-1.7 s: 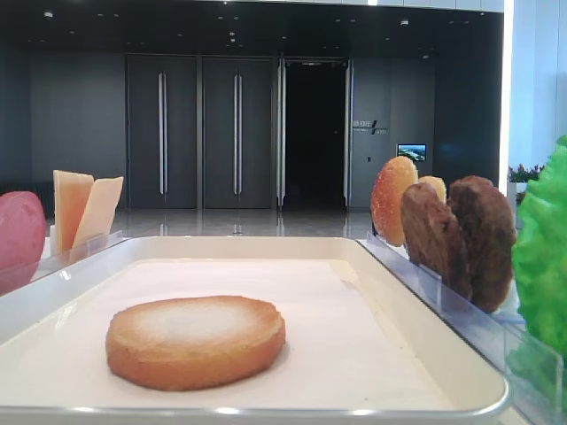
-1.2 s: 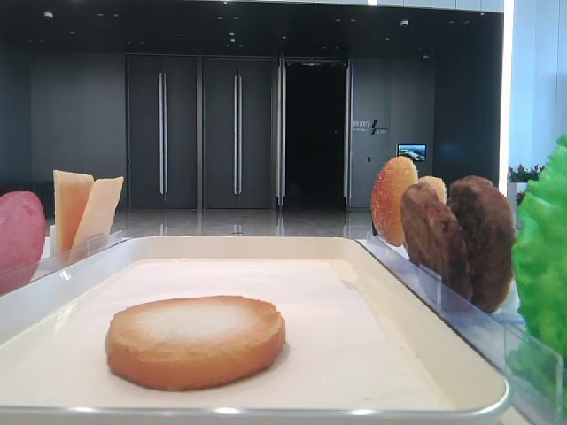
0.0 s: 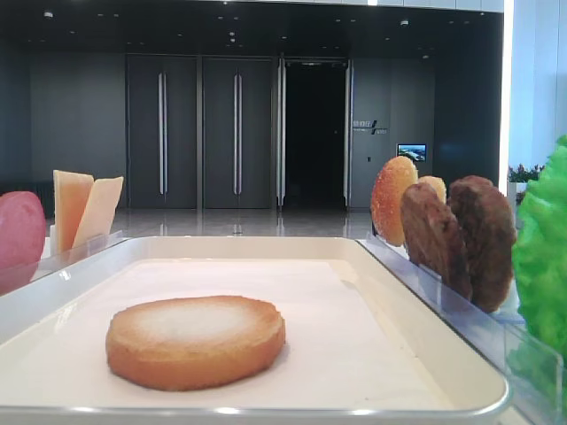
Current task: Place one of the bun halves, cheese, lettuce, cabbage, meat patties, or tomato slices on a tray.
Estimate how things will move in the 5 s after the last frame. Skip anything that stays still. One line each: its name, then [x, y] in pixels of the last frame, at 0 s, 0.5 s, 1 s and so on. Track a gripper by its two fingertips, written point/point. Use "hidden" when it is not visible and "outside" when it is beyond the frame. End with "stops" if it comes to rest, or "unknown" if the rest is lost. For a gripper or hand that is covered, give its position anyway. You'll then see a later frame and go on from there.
green lettuce leaf: [556, 255] [556, 255] [556, 255] [556, 255] [556, 255] [556, 255] [556, 255] [557, 254] [558, 252] [557, 247] [538, 199]

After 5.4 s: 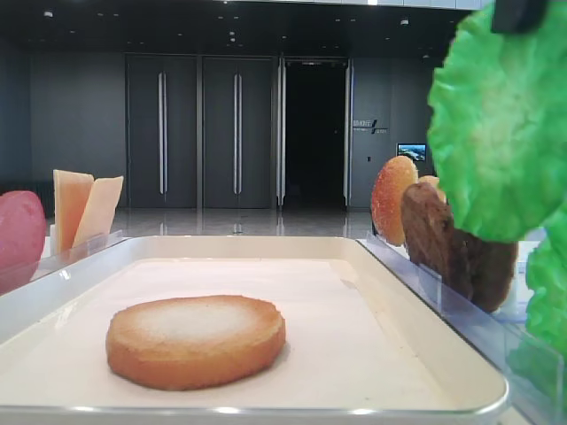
green lettuce leaf: [503, 120] [202, 34] [71, 28] [16, 25] [14, 23] [65, 99] [116, 176] [135, 217] [162, 254] [183, 285] [191, 301]
robot's right gripper: [511, 40]/[523, 44] outside outside outside outside [106, 58]/[113, 71] [152, 124]/[158, 135] [157, 157]/[163, 168] [196, 189]/[202, 199] [224, 224]/[229, 233] [215, 191]/[251, 241]

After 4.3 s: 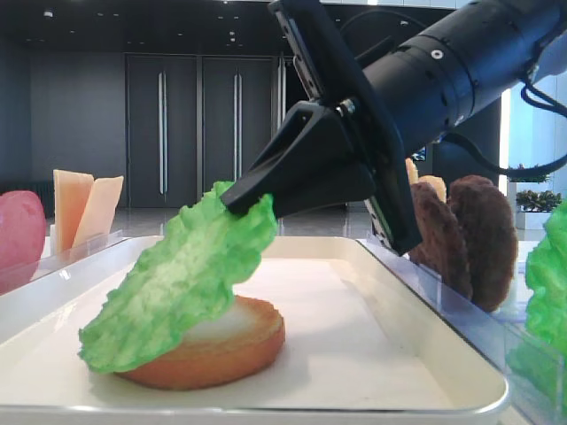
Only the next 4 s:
green lettuce leaf: [180, 278] [187, 294] [195, 310] [199, 319] stops
robot's right gripper: [219, 217]/[225, 226] [223, 223]/[233, 238] [237, 119]/[283, 183] [351, 26]/[398, 81] outside outside stops

